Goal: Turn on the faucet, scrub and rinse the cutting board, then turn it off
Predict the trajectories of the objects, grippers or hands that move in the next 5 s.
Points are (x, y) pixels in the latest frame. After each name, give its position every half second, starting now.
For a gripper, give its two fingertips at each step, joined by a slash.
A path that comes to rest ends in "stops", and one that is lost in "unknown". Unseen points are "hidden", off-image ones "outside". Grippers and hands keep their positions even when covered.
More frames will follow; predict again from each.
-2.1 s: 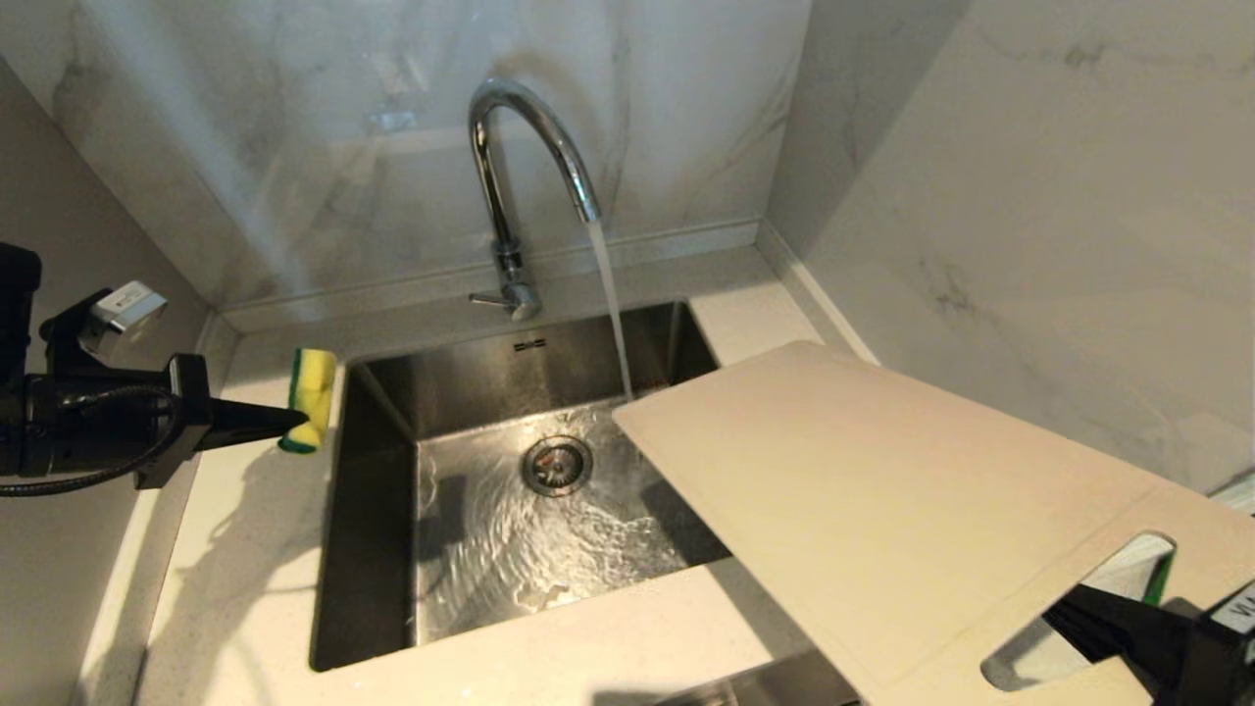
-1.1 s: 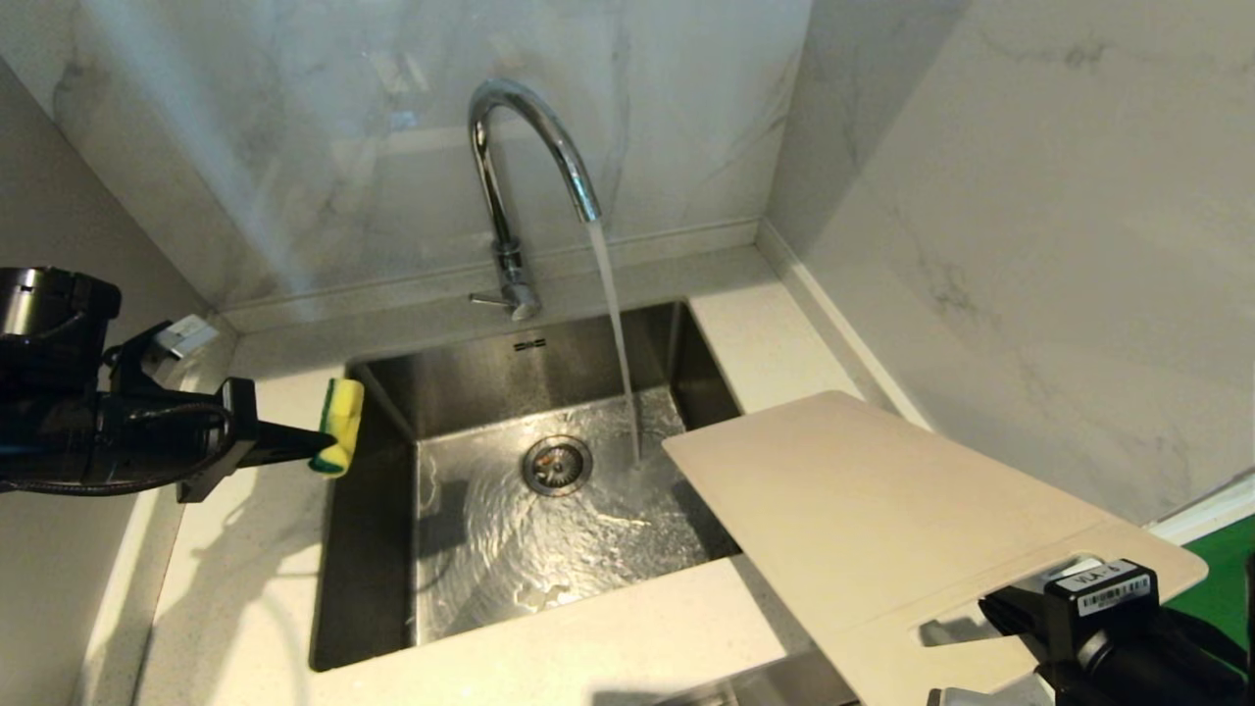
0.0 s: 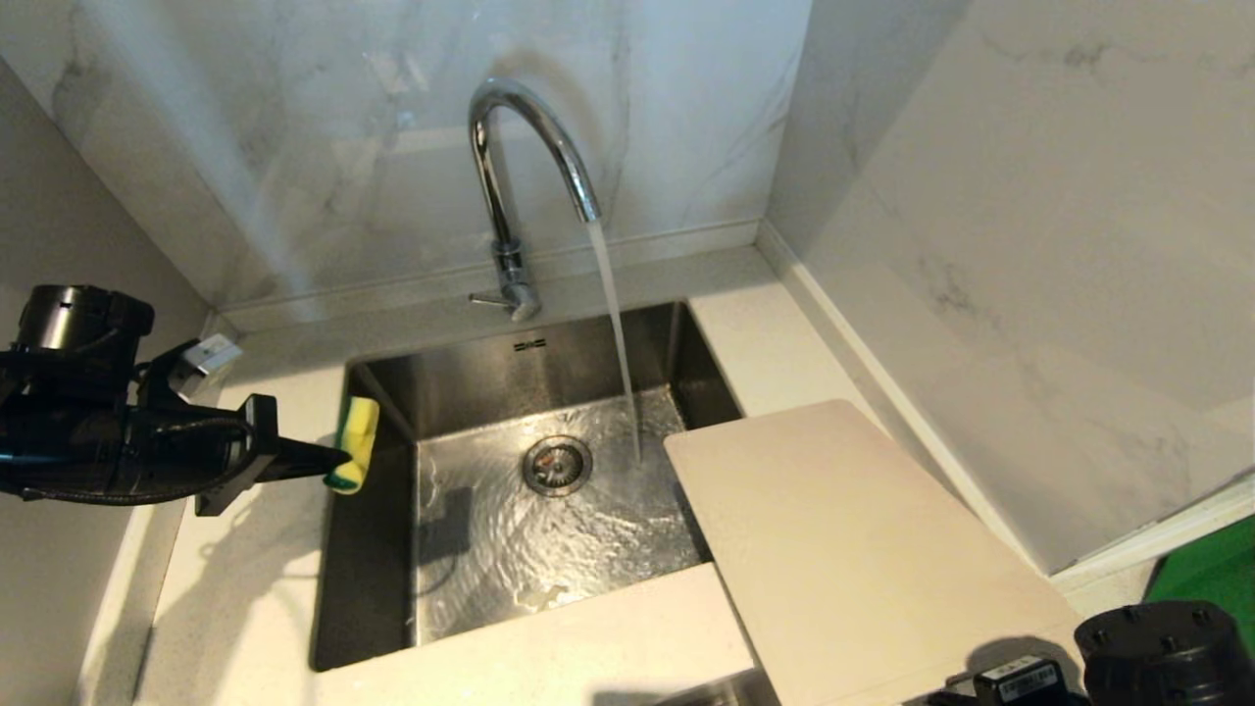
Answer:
beige cutting board: (867, 575) (851, 559) (818, 539) (806, 536) (794, 532) (784, 531) (781, 536) stops
yellow and green sponge: (353, 445) (357, 446) (361, 453) (363, 457) (365, 461) (368, 466) (373, 473) stops
robot's left gripper: (340, 468)/(341, 467) (342, 467)/(343, 466) (347, 474)/(348, 473) (350, 479)/(351, 478) (352, 482)/(353, 481) (355, 486)/(356, 486) (360, 493)/(361, 492) stops
robot's right gripper: outside outside outside/(876, 698) outside outside outside outside outside outside outside/(811, 696) outside/(810, 660)

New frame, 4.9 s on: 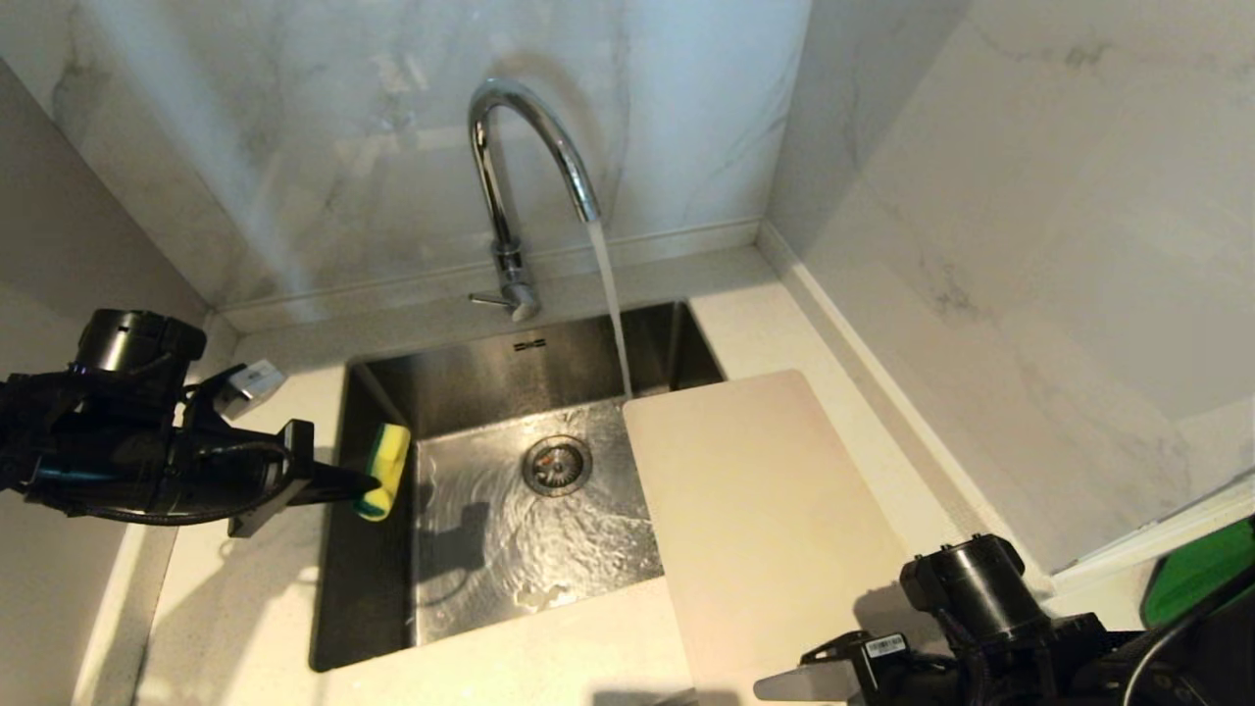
yellow and green sponge: (382, 473) (382, 471) (376, 463) (361, 453) (347, 449) (350, 449) (353, 453) (356, 459) (371, 463) (353, 477) (293, 518)
robot's left gripper: (367, 493)/(368, 492) (368, 493)/(369, 493) (364, 487)/(365, 486) (349, 472)/(350, 471) (334, 473)/(335, 473) (340, 472)/(342, 471) (343, 477)/(344, 476) (347, 481)/(348, 480) (361, 485)/(363, 484) (351, 492)/(352, 492) (268, 537)/(270, 537)
robot's right gripper: outside/(812, 669) outside/(803, 585) (829, 633)/(834, 582) (874, 610)/(874, 608) (975, 594)/(976, 593) (1159, 653)/(1162, 653) outside outside outside stops

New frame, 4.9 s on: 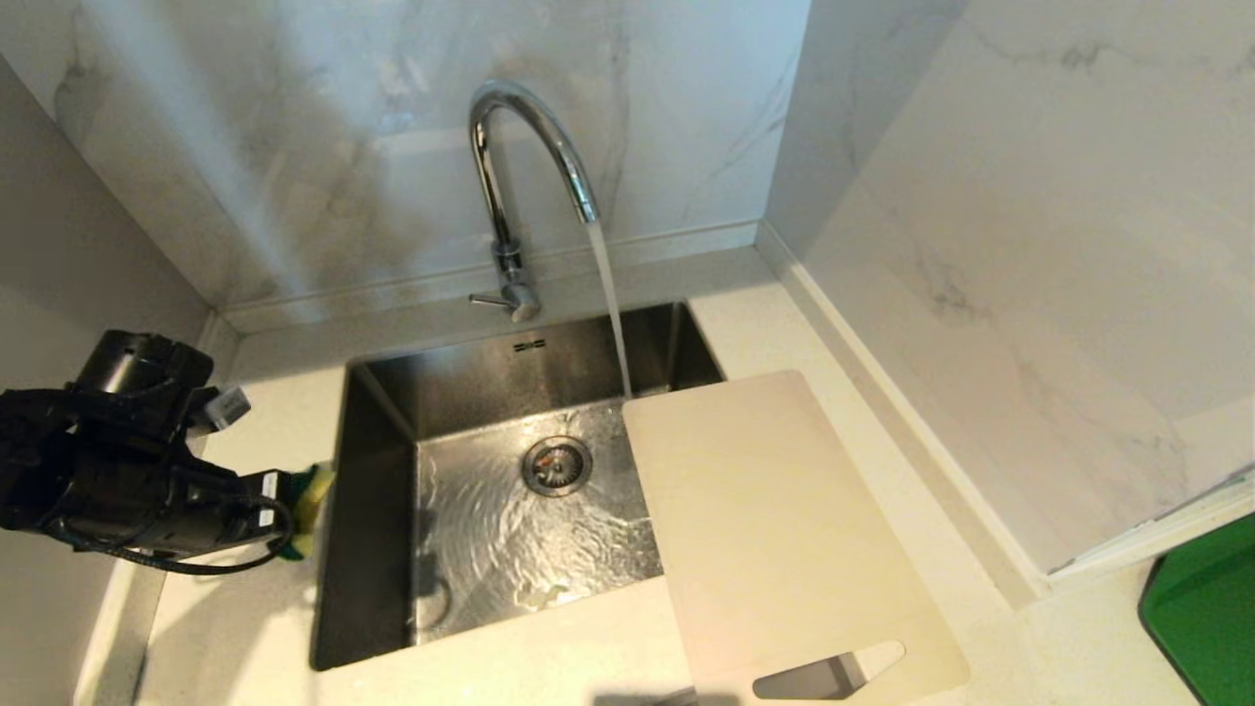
yellow and green sponge: (304, 512) (225, 561) (224, 572) (227, 564) (232, 558) stops
robot's left gripper: (286, 532)/(287, 532) (205, 584)/(207, 584) (213, 598)/(215, 597) (222, 587)/(224, 587) (218, 583)/(220, 582) (215, 566)/(217, 566) (196, 570)/(241, 569) (193, 533)/(266, 530) (260, 430)/(348, 424) (355, 353)/(397, 344) (461, 295)/(463, 295)

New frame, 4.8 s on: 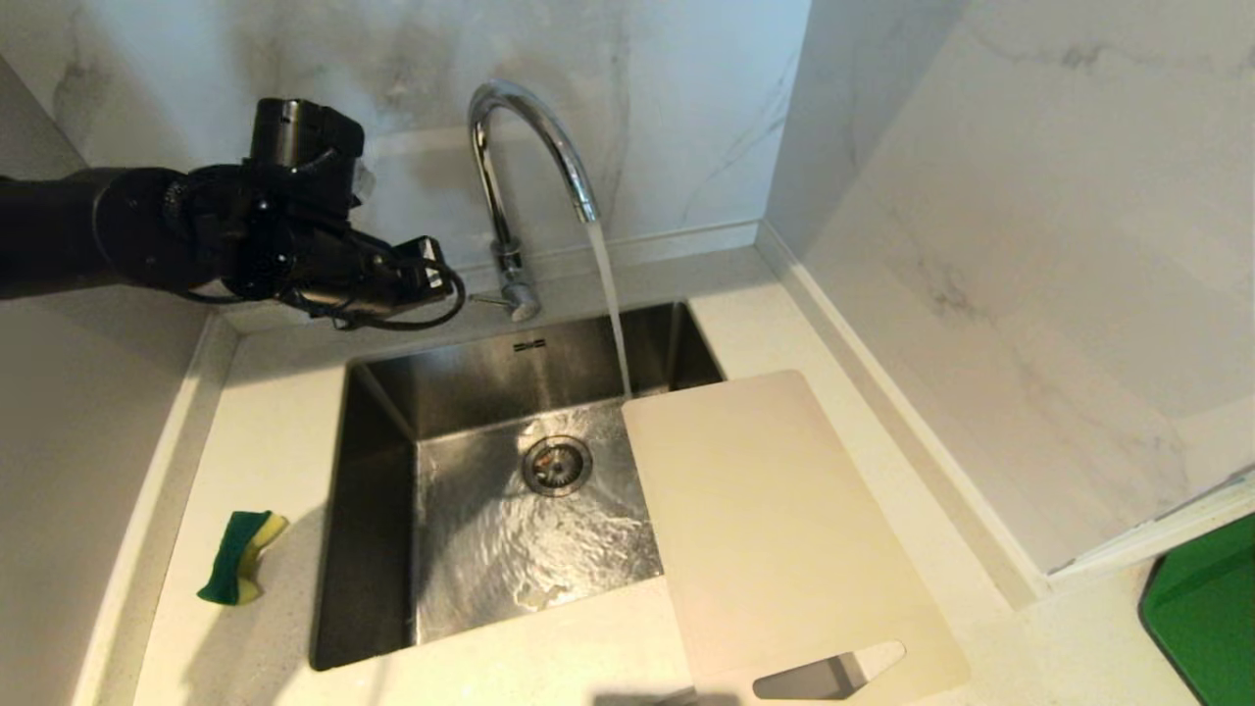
robot's left gripper: (434, 300)/(435, 299) (486, 295)/(487, 294) (500, 284)/(501, 284) (507, 298)/(508, 297) (496, 299)/(497, 298) (486, 291)/(487, 290) (466, 294)/(467, 294) (454, 299)/(455, 299) (437, 278)/(438, 277) (387, 232)/(388, 232) (315, 205)/(317, 204)

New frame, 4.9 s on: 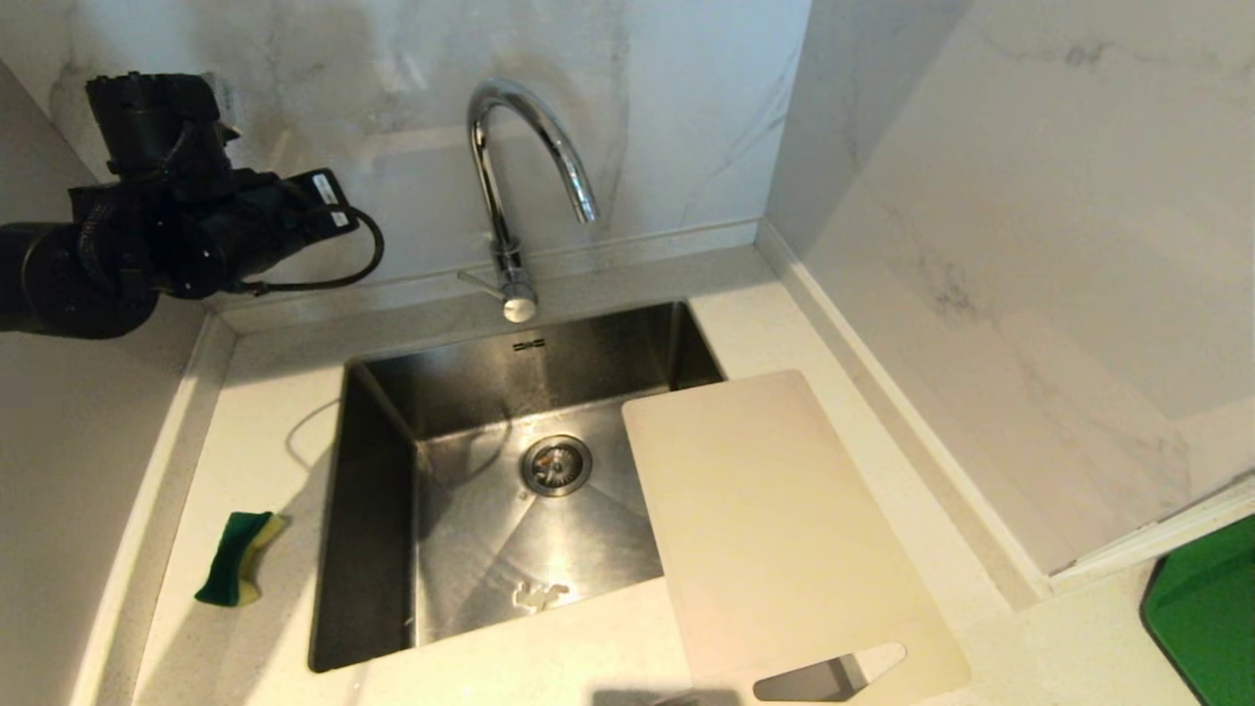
robot's left gripper: (323, 206)/(324, 205) (249, 250)/(250, 249) (146, 359)/(148, 359) (71, 474)/(74, 473) (78, 617)/(80, 617) outside outside outside outside outside outside

